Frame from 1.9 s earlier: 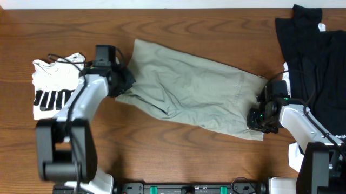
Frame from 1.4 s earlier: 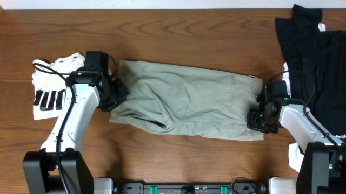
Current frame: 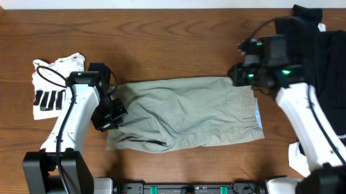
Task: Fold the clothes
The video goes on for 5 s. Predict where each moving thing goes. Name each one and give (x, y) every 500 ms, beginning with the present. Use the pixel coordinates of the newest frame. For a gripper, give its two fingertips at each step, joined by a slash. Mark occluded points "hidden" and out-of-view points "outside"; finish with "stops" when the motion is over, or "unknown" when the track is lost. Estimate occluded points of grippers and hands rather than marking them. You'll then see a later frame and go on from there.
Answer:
khaki green shorts: (185, 114) (186, 119) (189, 120) (190, 120) (191, 119) (192, 117) (192, 117) (193, 117) stops
robot's left gripper: (120, 127)/(120, 126) (122, 139)/(122, 138) (122, 148)/(123, 147) (119, 154)/(127, 150) (113, 114)/(127, 106) (117, 114)/(130, 108) (122, 98)/(122, 98) (113, 96)/(119, 94) (105, 100)/(122, 94) (122, 137)/(139, 129) (126, 143)/(142, 134)
robot's right gripper: (228, 73)/(232, 73) (223, 85)/(226, 85) (229, 80)/(232, 80) (231, 79)/(233, 80) (238, 82)/(240, 82) (239, 83)/(241, 83) (239, 83)/(241, 83) (241, 82)/(243, 83) (255, 85)/(260, 86) (255, 112)/(260, 113) (249, 121)/(254, 122)

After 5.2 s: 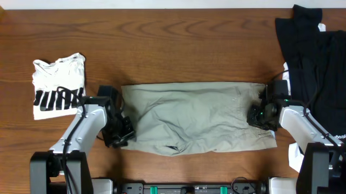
khaki green shorts: (196, 117) (191, 120) (191, 120) (191, 116) (191, 112) (192, 112) (174, 110) (150, 105) (173, 106) (194, 110) (200, 111)
robot's left gripper: (128, 144)/(135, 141) (116, 149)/(119, 148) (104, 152)/(119, 144) (113, 124)/(129, 115) (121, 130)/(138, 120) (136, 122)/(136, 121) (109, 111)/(109, 111) (93, 84)/(94, 84) (165, 89)/(166, 89) (203, 102)/(203, 102) (220, 105)/(228, 108)
robot's right gripper: (249, 121)/(254, 122) (245, 120)/(250, 122) (246, 120)/(251, 121) (245, 102)/(251, 104) (243, 105)/(249, 107) (243, 107)/(249, 109) (257, 97)/(265, 100) (271, 99)/(280, 102) (272, 101)/(281, 104) (269, 103)/(278, 106) (268, 104)/(277, 106)

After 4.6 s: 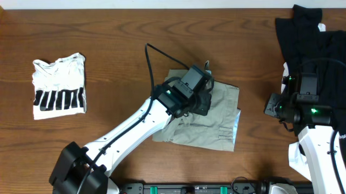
khaki green shorts: (198, 110) (200, 111) (201, 111) (201, 112) (203, 114) (210, 120) (214, 123) (216, 121) (219, 119) (220, 117) (220, 116)
robot's left gripper: (206, 101)/(206, 102) (227, 111)/(235, 114) (188, 90)/(194, 91) (163, 89)/(170, 88) (162, 89)/(169, 89) (161, 91)/(172, 90) (176, 100)/(190, 102) (185, 106)/(200, 109) (182, 118)/(197, 119) (184, 119)/(196, 120) (175, 120)/(186, 120)
robot's right gripper: (269, 103)/(278, 106) (268, 104)/(277, 106) (247, 106)/(259, 109) (216, 113)/(232, 116) (221, 121)/(222, 122) (239, 141)/(239, 141) (239, 143)/(240, 144) (241, 138)/(242, 138) (246, 134)/(248, 135) (249, 132)/(252, 134) (248, 126)/(253, 129)

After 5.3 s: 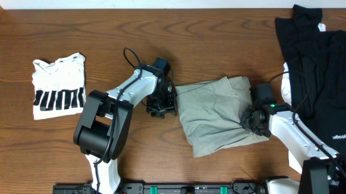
khaki green shorts: (220, 115) (216, 116) (213, 117) (209, 119) (176, 116) (175, 116) (177, 117) (180, 118) (187, 117) (195, 113) (195, 113)
robot's left gripper: (165, 117)/(176, 116) (171, 111)/(183, 109) (202, 133)/(215, 133) (179, 129)/(192, 129) (147, 104)/(159, 100) (139, 75)/(159, 79) (137, 79)/(156, 83) (138, 98)/(156, 101) (139, 124)/(155, 123) (153, 117)/(165, 117) (154, 109)/(171, 109)
robot's right gripper: (248, 124)/(253, 126) (258, 98)/(267, 101) (257, 114)/(265, 116) (234, 122)/(241, 125) (205, 120)/(210, 121) (221, 117)/(227, 117) (195, 127)/(201, 125) (195, 134)/(201, 133) (207, 101)/(220, 100) (217, 96)/(231, 94) (223, 122)/(224, 122)

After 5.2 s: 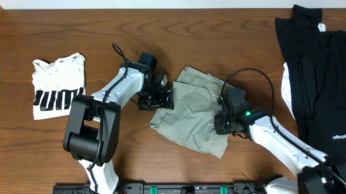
khaki green shorts: (195, 113) (194, 110) (194, 110) (194, 113) (161, 101) (113, 82) (78, 72) (72, 65) (60, 55) (60, 70) (61, 77)
white shirt with black print: (59, 87) (59, 87) (59, 87) (59, 87) (59, 87) (59, 87) (53, 88) stops
robot's left gripper: (156, 110)/(174, 109) (159, 101)/(177, 102) (160, 102)/(178, 104) (173, 113)/(174, 113) (130, 96)/(132, 97) (83, 76)/(85, 76) (41, 75)/(42, 74) (49, 65)/(50, 64) (32, 51)/(34, 50) (23, 64)/(27, 61) (17, 67)/(29, 60)
robot's right gripper: (217, 125)/(222, 125) (213, 123)/(221, 122) (213, 123)/(220, 122) (214, 123)/(220, 123) (224, 112)/(234, 112) (231, 116)/(242, 116) stops

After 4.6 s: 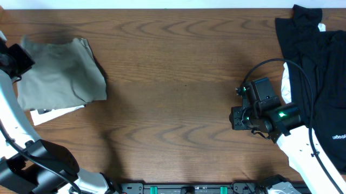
robot's left gripper: (22, 64)/(25, 62) (17, 67)/(29, 60) (53, 66)/(68, 56) (110, 61)/(136, 60) (103, 64)/(132, 63) (88, 96)/(122, 100) (93, 115)/(126, 119) stops
robot's right gripper: (230, 118)/(242, 117) (230, 118)/(242, 117) (238, 108)/(251, 109) (229, 90)/(256, 91) (237, 96)/(266, 99) (250, 118)/(282, 118) (248, 124)/(279, 123) (248, 126)/(279, 125) (262, 118)/(293, 124) (266, 110)/(299, 113) (257, 108)/(288, 108)

